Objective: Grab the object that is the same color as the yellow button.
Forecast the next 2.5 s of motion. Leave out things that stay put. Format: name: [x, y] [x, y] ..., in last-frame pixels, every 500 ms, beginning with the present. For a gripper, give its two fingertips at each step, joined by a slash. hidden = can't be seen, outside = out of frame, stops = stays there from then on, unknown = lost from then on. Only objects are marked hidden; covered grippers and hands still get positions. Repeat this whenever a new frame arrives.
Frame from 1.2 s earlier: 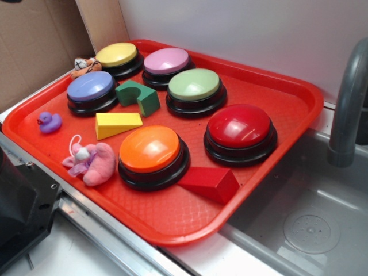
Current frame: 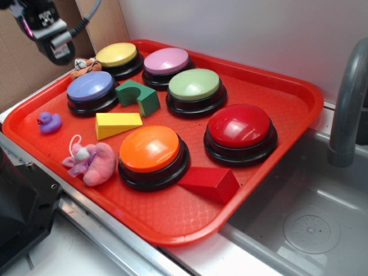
robot's right gripper: [48, 39]/[70, 55] [76, 72]/[99, 89] [89, 91]/[114, 107] [94, 107]/[123, 121] [100, 118]/[128, 132] [109, 126]/[131, 138]

